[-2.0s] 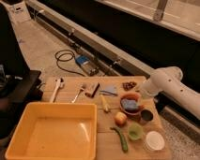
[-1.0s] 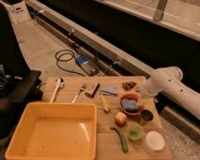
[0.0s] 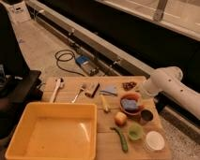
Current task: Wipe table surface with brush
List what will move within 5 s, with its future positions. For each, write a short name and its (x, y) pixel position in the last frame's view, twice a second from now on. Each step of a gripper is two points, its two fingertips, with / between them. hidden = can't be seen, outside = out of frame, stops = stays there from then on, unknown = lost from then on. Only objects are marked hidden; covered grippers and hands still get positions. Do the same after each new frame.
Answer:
robot's right gripper: (138, 106)/(133, 90) (134, 102)/(124, 87) (117, 98)/(105, 87) (118, 97)/(105, 87) (111, 89)/(98, 80) (93, 84)/(78, 77) (90, 84)/(75, 77) (87, 85)/(73, 79) (79, 86)/(66, 81) (71, 89)/(58, 82) (70, 89)/(56, 83)

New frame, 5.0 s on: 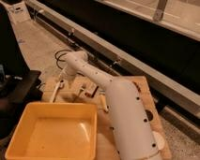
white dish brush: (57, 90) (57, 90) (57, 90) (57, 90) (57, 91) (58, 91) (65, 92) (65, 91) (59, 91) (62, 93) (63, 92)
robot's right gripper: (70, 89)/(56, 83) (65, 91)/(51, 88) (64, 95)/(49, 92) (61, 95)/(53, 94) (57, 94)/(56, 93) (60, 92)/(59, 92) (65, 94)/(64, 94) (65, 93)/(64, 92) (59, 94)/(58, 94) (62, 99)/(60, 98) (66, 95)/(65, 95)

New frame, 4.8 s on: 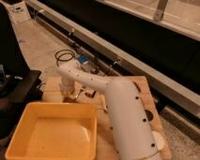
white dish brush: (64, 93) (60, 92) (59, 92) (63, 92) (66, 91) (63, 92) (61, 93) (66, 92) (65, 90) (67, 91) (68, 93)
robot's right gripper: (65, 97)/(64, 97) (63, 93)/(62, 93) (57, 97)/(56, 96) (65, 98)/(64, 98) (68, 91)/(66, 91) (60, 93)/(59, 93) (61, 98)/(60, 97) (69, 94)/(68, 94) (63, 91)/(62, 90) (59, 95)/(58, 94) (68, 96)/(67, 95)

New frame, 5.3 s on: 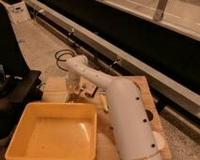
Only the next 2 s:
white dish brush: (70, 91) (65, 90) (60, 91) (68, 92) (68, 90)
robot's right gripper: (70, 91)/(69, 91) (64, 89)/(63, 89) (59, 95)/(57, 95) (67, 97)/(66, 97) (68, 91)/(67, 91)

